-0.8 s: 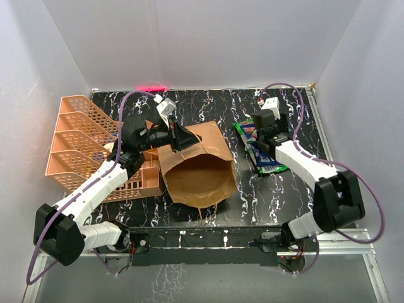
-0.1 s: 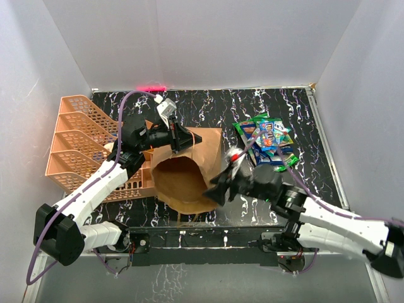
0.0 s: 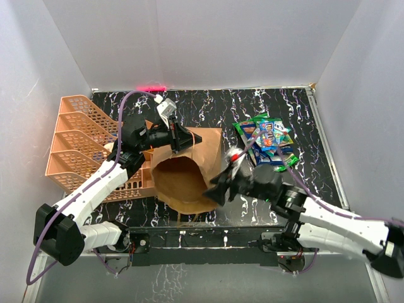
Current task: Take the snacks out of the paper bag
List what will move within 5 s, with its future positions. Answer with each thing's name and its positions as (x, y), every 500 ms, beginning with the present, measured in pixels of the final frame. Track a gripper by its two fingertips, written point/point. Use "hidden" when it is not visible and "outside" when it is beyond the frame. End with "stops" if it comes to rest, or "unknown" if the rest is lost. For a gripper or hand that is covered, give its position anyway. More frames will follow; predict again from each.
brown paper bag: (187, 170) (191, 160) (192, 157) (191, 160) (195, 160) (199, 158) (201, 155) (204, 161) (206, 166) (209, 172) (210, 179)
red snack packet: hidden hidden hidden hidden hidden hidden hidden hidden hidden (201, 189) (220, 169)
robot's left gripper: (202, 139)/(202, 139) (202, 139)/(202, 139) (202, 139)/(202, 139) (204, 138)/(204, 138) (206, 141)/(206, 141) (209, 144)/(209, 144) (210, 145)/(210, 145) (210, 146)/(210, 146) (206, 143)/(206, 143) (203, 137)/(203, 137) (203, 122)/(203, 122)
robot's right gripper: (202, 192)/(209, 181) (179, 197)/(188, 186) (185, 181)/(188, 175) (183, 166)/(188, 158) (180, 161)/(189, 158) (175, 152)/(189, 152) (174, 140)/(192, 141) (179, 137)/(180, 137) (181, 165)/(183, 164) (191, 185)/(192, 183) (210, 168)/(212, 167)

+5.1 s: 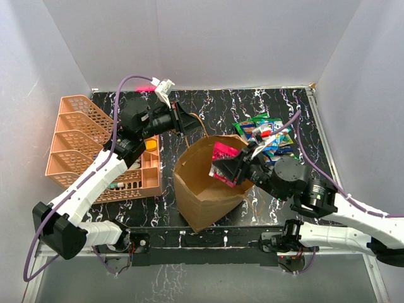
brown paper bag: (210, 180) (207, 171) (203, 164) (200, 158) stops
red snack packet: (225, 163) (223, 113) hidden (280, 133) (272, 133) stops
robot's left gripper: (206, 122)/(206, 122) (204, 114)/(204, 114) (182, 107)/(182, 107) (177, 103)/(177, 103) (169, 105)/(177, 107) (161, 106)/(177, 110) (153, 108)/(170, 112) (151, 111)/(168, 115) (150, 113)/(167, 117) (144, 108)/(166, 112) (115, 102)/(139, 107)
robot's right gripper: (212, 161)/(213, 160) (208, 120)/(211, 119) (271, 93)/(274, 93) (275, 131)/(277, 132) (266, 130)/(267, 131) (268, 127)/(271, 128) (271, 127)/(275, 129) (269, 125)/(278, 129) (271, 118)/(285, 125) (265, 115)/(286, 122) (293, 120)/(321, 111)

